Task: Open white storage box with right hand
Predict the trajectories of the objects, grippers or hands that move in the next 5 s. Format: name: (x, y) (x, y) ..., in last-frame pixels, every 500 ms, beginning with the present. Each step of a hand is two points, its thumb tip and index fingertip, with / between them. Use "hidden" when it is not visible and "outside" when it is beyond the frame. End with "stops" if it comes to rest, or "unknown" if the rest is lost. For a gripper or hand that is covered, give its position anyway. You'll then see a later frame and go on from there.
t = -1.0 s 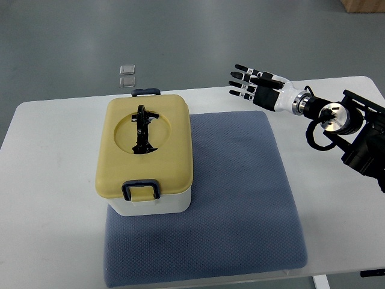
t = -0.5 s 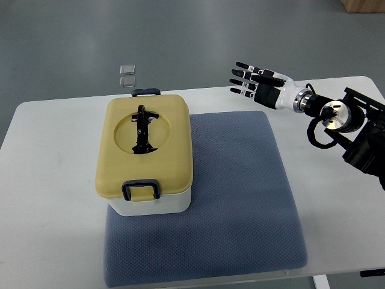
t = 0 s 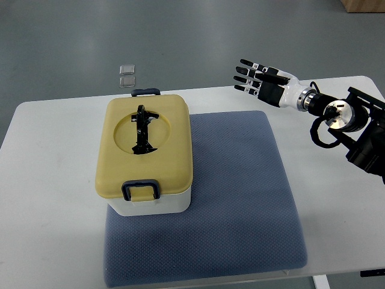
yellow lid with black handle: (145, 146) (145, 146) (145, 146) (145, 146) (145, 146) (145, 146) (145, 146) (143, 145) (141, 137) (159, 90) (237, 90)
white and black robot hand: (236, 69)/(241, 61) (233, 69)/(238, 52) (214, 61)/(211, 17) (190, 94)/(149, 59) (173, 112)/(122, 87) (162, 120)/(119, 107) (151, 128)/(116, 127) (149, 125)/(126, 128) (147, 110)/(129, 112) (175, 55)/(157, 53) (252, 63)/(237, 59)

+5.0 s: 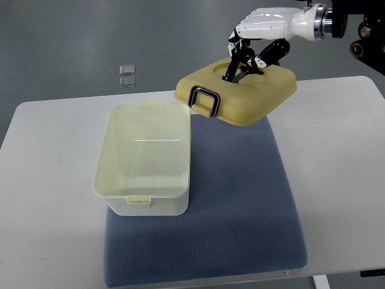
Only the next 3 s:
yellow lid with black handle: (237, 90) (259, 113) (247, 128) (235, 143) (233, 146) stops
white and black robot hand: (252, 63)/(237, 58) (274, 90)/(262, 86) (260, 107)/(235, 90) (245, 124)/(208, 94) (240, 116)/(206, 76) (242, 73)/(238, 46) (247, 51)/(243, 50)

